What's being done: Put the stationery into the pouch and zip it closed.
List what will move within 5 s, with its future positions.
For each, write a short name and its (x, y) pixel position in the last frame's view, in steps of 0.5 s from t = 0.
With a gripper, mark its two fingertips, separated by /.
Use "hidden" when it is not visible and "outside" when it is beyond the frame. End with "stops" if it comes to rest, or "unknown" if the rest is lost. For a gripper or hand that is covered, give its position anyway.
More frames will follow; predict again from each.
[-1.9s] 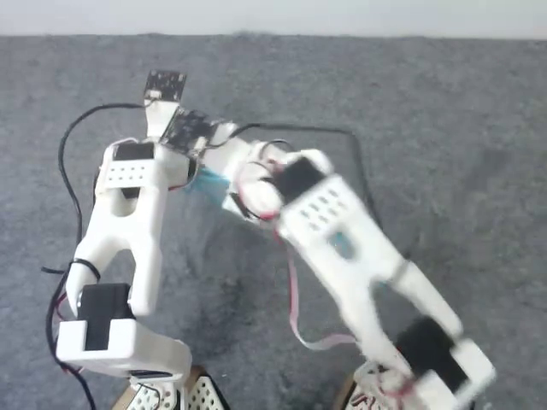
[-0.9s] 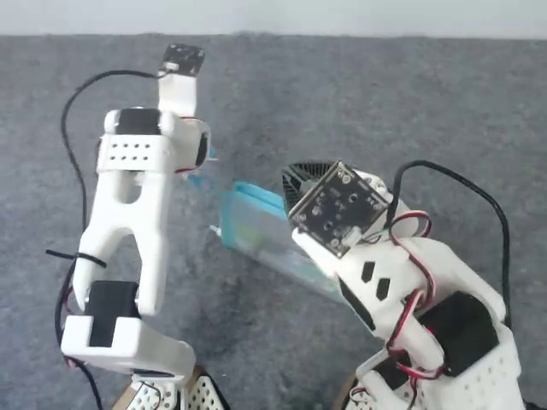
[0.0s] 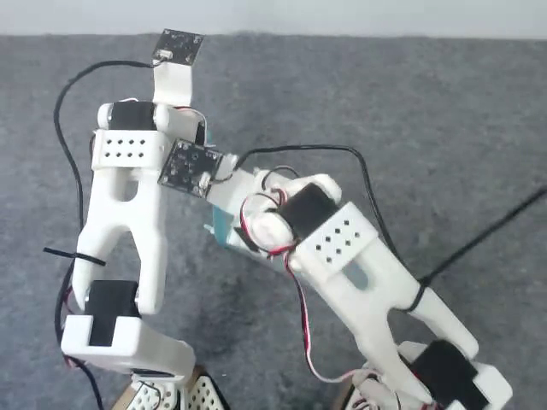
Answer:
clear pouch with blue trim: (302, 243) (299, 241) (297, 237) (295, 233) (292, 230) (290, 228) (288, 225) (288, 228) (289, 227) (286, 220) (270, 181)
left gripper: (176, 162)/(182, 163) (169, 165)/(175, 166) (159, 166)/(165, 166) (152, 165)/(158, 164) (148, 164)/(155, 163) (146, 164)/(152, 163) (145, 164)/(151, 163) (144, 165)/(150, 164) (143, 165)/(149, 164) (138, 154)/(144, 153) (152, 75)/(159, 76)
right gripper: (265, 216)/(286, 186) (265, 210)/(281, 190) (265, 203)/(273, 193) (264, 200)/(270, 193) (263, 198)/(269, 191) (261, 196)/(267, 189) (259, 194)/(265, 187) (258, 199)/(264, 193) (259, 198)/(265, 191) (258, 189)/(264, 182) (246, 146)/(256, 138)

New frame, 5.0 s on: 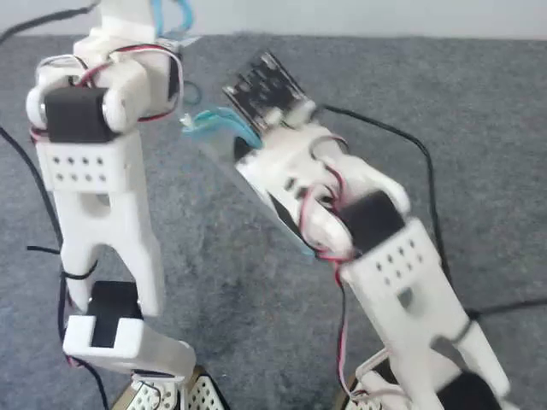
clear pouch with blue trim: (270, 181) (318, 188) (357, 208) (345, 193) (261, 169) (224, 217) (224, 217) (224, 217) (224, 217) (230, 214) (263, 199)
left gripper: (152, 75)/(159, 76) (241, 65)/(248, 68) (333, 92)/(340, 97) (334, 92)/(341, 97) (329, 98)/(368, 119) (141, 113)/(181, 120) outside outside outside outside outside
right gripper: (246, 146)/(256, 138) (328, 161)/(350, 157) (373, 190)/(406, 190) (380, 180)/(436, 171) (388, 194)/(444, 181) (405, 207)/(453, 193) (299, 229)/(333, 205) (245, 258)/(264, 229) (224, 278)/(236, 247) (230, 276)/(243, 249) (278, 246)/(294, 224)

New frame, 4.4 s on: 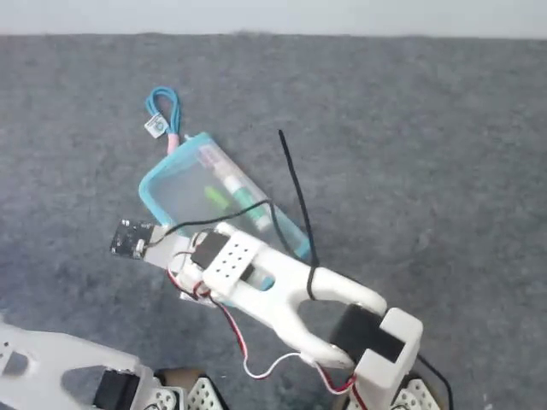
clear pouch with blue trim: (224, 217) (256, 202) (288, 187) (320, 173) (325, 169) (329, 165) stops
left gripper: outside outside outside outside outside outside outside outside (97, 184)/(124, 176) (116, 186)/(142, 180) (139, 189)/(164, 184)
right gripper: (220, 282)/(232, 255) (269, 252)/(284, 229) (317, 222)/(335, 203) (365, 191)/(386, 178) (335, 207)/(351, 189) (306, 223)/(316, 200) (287, 231)/(295, 205) (283, 226)/(295, 200) (280, 221)/(296, 196) (281, 219)/(298, 194) (282, 218)/(301, 194)

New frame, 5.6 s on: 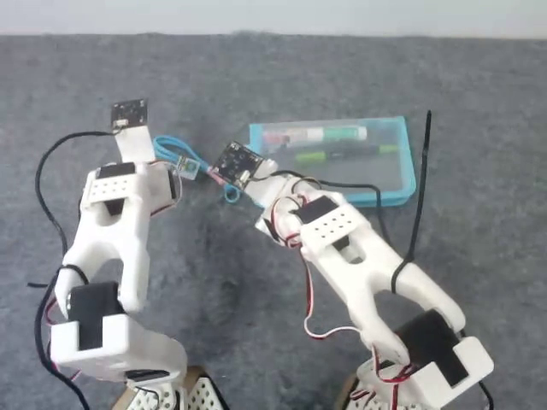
left gripper: (144, 199)/(168, 195) (129, 203)/(151, 196) (129, 203)/(148, 197) (129, 204)/(147, 199) (129, 207)/(144, 206) stops
right gripper: (285, 220)/(303, 195) (285, 223)/(297, 194) (286, 220)/(291, 191) (287, 214)/(291, 188) (288, 212)/(291, 189) (288, 211)/(291, 191) (289, 214)/(292, 189) (292, 220)/(298, 185) (295, 222)/(305, 186) (295, 221)/(306, 184) (290, 219)/(292, 174)

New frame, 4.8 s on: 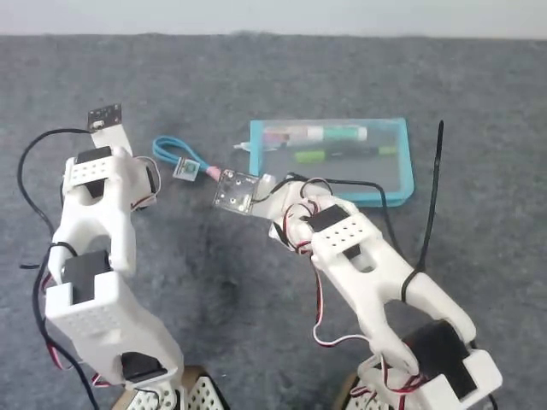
left gripper: (129, 207)/(144, 206) (130, 207)/(145, 206) (130, 207)/(145, 206) (130, 207)/(145, 206) (130, 207)/(145, 206) (133, 206)/(148, 205) (174, 174)/(193, 175) (216, 148)/(240, 149) (236, 152)/(282, 148) (242, 154)/(293, 154) (243, 156)/(296, 158)
right gripper: (292, 220)/(294, 175) (288, 218)/(289, 172) (285, 217)/(287, 171) (286, 213)/(290, 180) (295, 204)/(304, 176) (383, 172)/(407, 166) (395, 180)/(423, 176) (396, 194)/(425, 192) (391, 195)/(417, 193) (391, 195)/(416, 193) (390, 196)/(412, 195)

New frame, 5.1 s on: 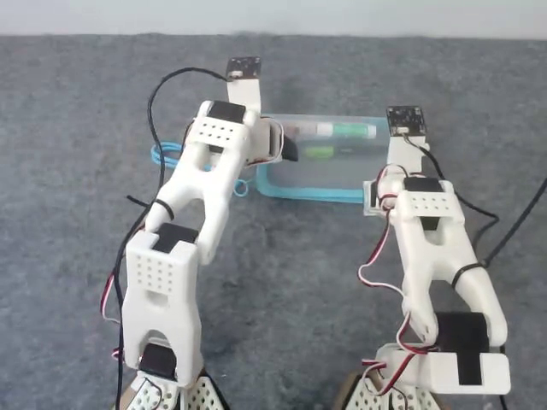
left gripper: (243, 156)/(297, 159) (238, 157)/(295, 159) (234, 159)/(294, 160) (242, 160)/(303, 164) (247, 160)/(296, 163) (250, 159)/(279, 164) (249, 158)/(269, 164) (226, 135)/(246, 138) (270, 101)/(291, 102) (263, 134)/(279, 138) (233, 118)/(250, 123)
right gripper: (390, 196)/(411, 196) (389, 197)/(410, 196) (389, 197)/(409, 196) (389, 197)/(409, 196) (389, 197)/(409, 196) (389, 197)/(409, 196) (389, 197)/(409, 196) (389, 197)/(409, 196) (389, 197)/(409, 196) (389, 197)/(409, 196) (375, 209)/(398, 206)

